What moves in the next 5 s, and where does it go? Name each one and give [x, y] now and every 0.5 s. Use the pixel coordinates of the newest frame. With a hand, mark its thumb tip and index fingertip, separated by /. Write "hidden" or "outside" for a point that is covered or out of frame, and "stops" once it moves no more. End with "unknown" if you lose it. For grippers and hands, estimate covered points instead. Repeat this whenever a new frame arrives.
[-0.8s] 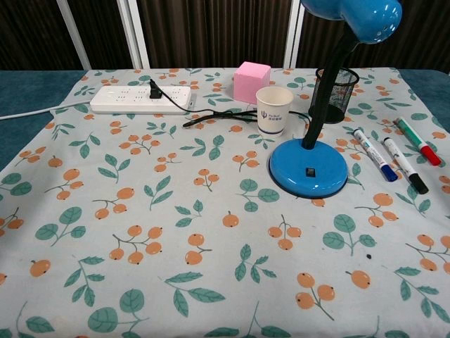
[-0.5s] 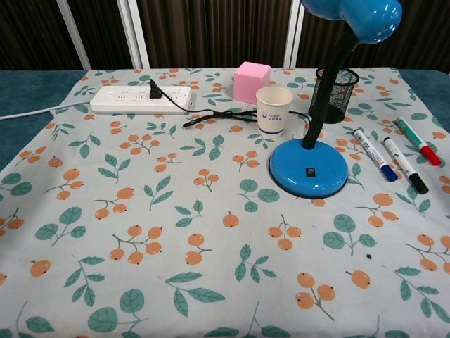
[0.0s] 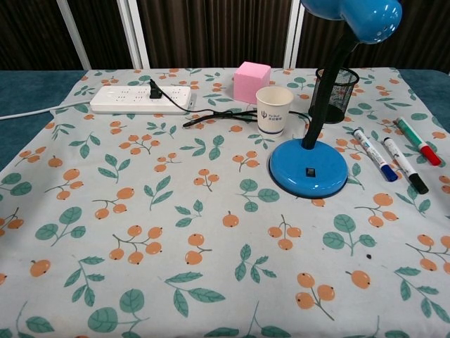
five-fingered robot hand: outside outside [443, 197]/[384, 156] [407, 190]/[354, 150] [365, 191]/[316, 153] [352, 200]/[306, 165] [353, 202]/[310, 168] [355, 199]/[313, 165] [352, 199]/[310, 164] [350, 203]/[307, 169] [350, 204]/[306, 170]

